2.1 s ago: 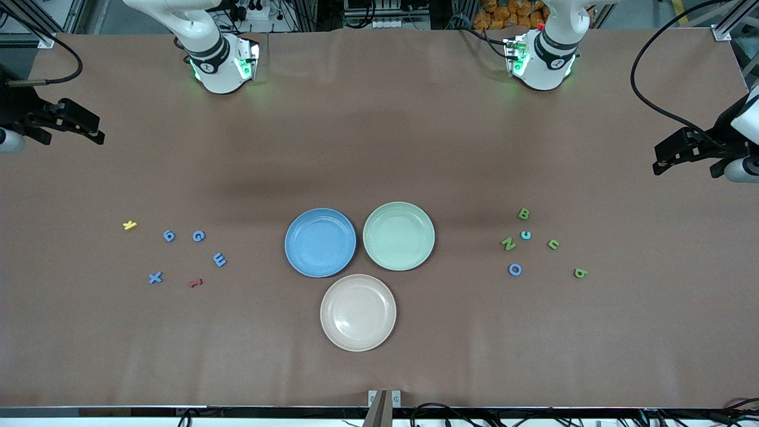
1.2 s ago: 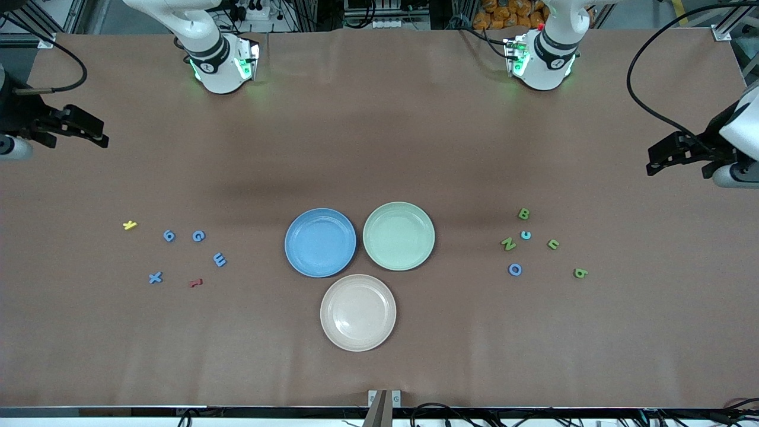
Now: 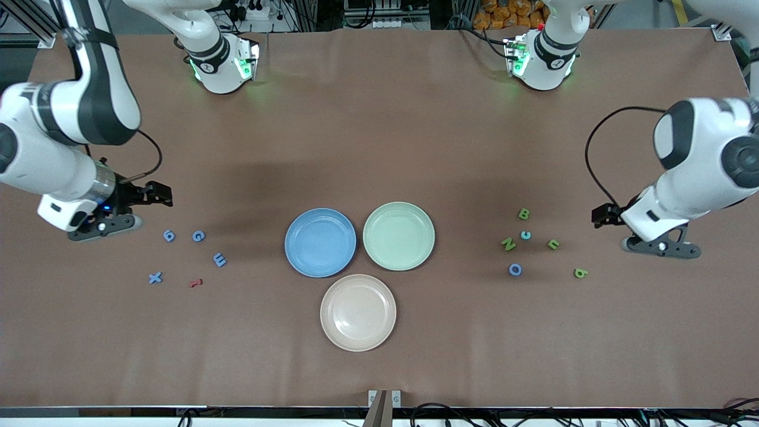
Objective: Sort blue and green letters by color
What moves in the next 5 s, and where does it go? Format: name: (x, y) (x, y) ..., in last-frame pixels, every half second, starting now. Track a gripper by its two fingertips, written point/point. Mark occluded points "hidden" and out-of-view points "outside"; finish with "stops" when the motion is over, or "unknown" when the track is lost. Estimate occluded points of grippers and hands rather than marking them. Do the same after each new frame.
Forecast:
robot's left gripper: (597, 226)/(637, 231) (588, 252)/(623, 258) (589, 269)/(620, 273) (578, 276)/(605, 280) (573, 275)/(598, 278) (572, 274)/(595, 278) (572, 274)/(593, 277) (574, 274)/(589, 277) (575, 275)/(588, 277) (571, 270)/(584, 272) (514, 256)/(527, 259)
robot's right gripper: (133, 212)/(170, 202) (166, 235)/(196, 219) (178, 248)/(206, 231) (185, 243)/(211, 226) (187, 242)/(212, 224) (192, 241)/(205, 231) (192, 243)/(202, 237) (205, 259)/(216, 252) (248, 255)/(260, 250) (276, 254)/(287, 251) (306, 248)/(318, 246)

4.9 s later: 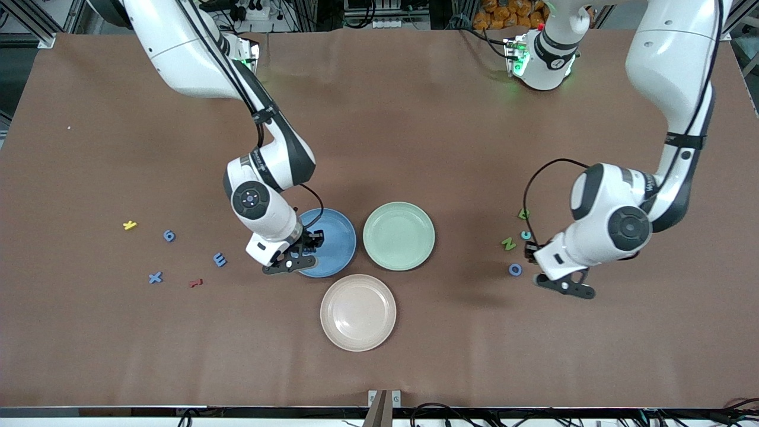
robot's left gripper: (531, 260)/(545, 264) (469, 241)/(483, 244) (428, 229)/(441, 230) (407, 224)/(421, 224) (400, 229)/(432, 227) (478, 241)/(513, 247) (514, 244)/(546, 257) (501, 231)/(528, 252) (498, 232)/(518, 249) stops
robot's right gripper: (301, 250)/(313, 248) (301, 243)/(321, 241) (275, 245)/(308, 244) (242, 261)/(275, 258) (215, 275)/(248, 267) (209, 282)/(239, 267) (204, 279)/(232, 262) (200, 269)/(228, 252) (203, 266)/(231, 249) stops

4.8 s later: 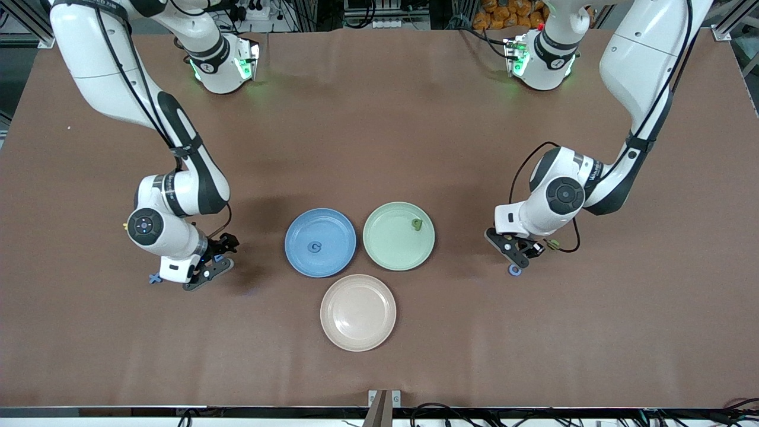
blue letter E: (219, 260) (219, 260) (219, 260) hidden hidden hidden (302, 238) stops
robot's left gripper: (500, 235)/(517, 251) (499, 235)/(515, 249) (501, 237)/(516, 252) (504, 240)/(518, 253) (505, 243)/(514, 251) (488, 243)/(497, 249) (429, 231)/(439, 236) (396, 232)/(407, 236) (389, 233)/(419, 245) (446, 238)/(477, 251) (508, 245)/(538, 263)
robot's right gripper: (205, 266)/(233, 249) (206, 265)/(233, 248) (212, 263)/(230, 252) (218, 262)/(226, 257) (243, 264)/(251, 260) (291, 242)/(300, 240) (281, 240)/(306, 236) (234, 258)/(265, 250) (202, 267)/(233, 256) (175, 267)/(204, 253) (170, 262)/(197, 247)

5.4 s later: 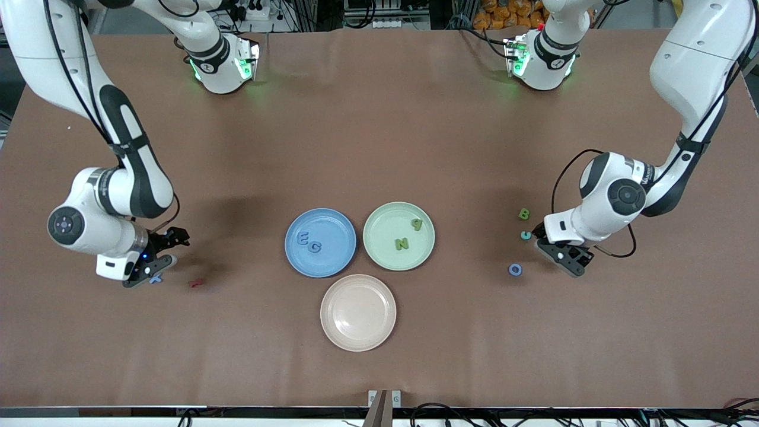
blue lowercase letter g: hidden (168, 236) (168, 236) hidden hidden hidden hidden hidden hidden hidden (326, 231)
robot's left gripper: (537, 244)/(564, 264) (540, 236)/(565, 256) (541, 238)/(562, 255) (547, 241)/(564, 254) (554, 245)/(561, 251) (543, 246)/(551, 252) (481, 236)/(489, 241) (421, 221)/(430, 224) (409, 223)/(436, 230) (458, 232)/(490, 243) (498, 235)/(530, 247)
robot's right gripper: (158, 259)/(186, 242) (142, 246)/(169, 228) (150, 243)/(177, 225) (154, 244)/(180, 226) (160, 242)/(175, 232) (164, 244)/(172, 239) (186, 256)/(194, 251) (251, 243)/(260, 240) (306, 219)/(315, 218) (296, 222)/(319, 221) (238, 252)/(268, 244)

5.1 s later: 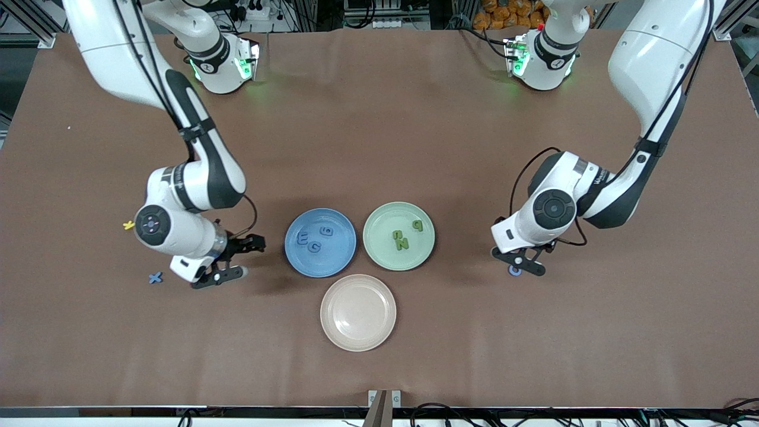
robot's left gripper: (502, 233)/(533, 246) (518, 222)/(546, 232) (509, 215)/(535, 223) (511, 213)/(536, 221) (512, 214)/(533, 220) (514, 214)/(531, 219) (516, 214)/(530, 218) (519, 215)/(528, 218) (509, 225)/(519, 229) (471, 228)/(480, 232) (416, 220)/(426, 223)
robot's right gripper: (232, 255)/(263, 247) (181, 283)/(213, 269) (149, 286)/(182, 275) (131, 288)/(163, 278) (135, 288)/(167, 278) (141, 283)/(171, 275) (143, 283)/(166, 275) (150, 282)/(161, 279) (179, 282)/(190, 278) (252, 257)/(263, 257) (301, 234)/(311, 238)

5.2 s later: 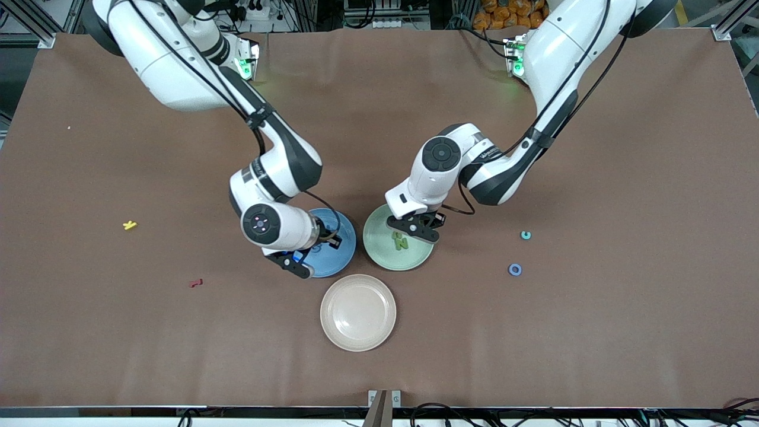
robot's left gripper: (406, 222)/(418, 227) (405, 232)/(437, 243) (458, 239)/(499, 246) (540, 224)/(587, 221) (585, 196)/(636, 188) (645, 175)/(698, 170) (649, 166)/(701, 159) (637, 151)/(689, 147) stops
robot's right gripper: (322, 230)/(332, 235) (309, 229)/(335, 246) (267, 253)/(297, 263) (223, 259)/(257, 264) (172, 231)/(209, 231) (134, 204)/(174, 200) (60, 186)/(109, 183) (34, 170)/(85, 169) stops

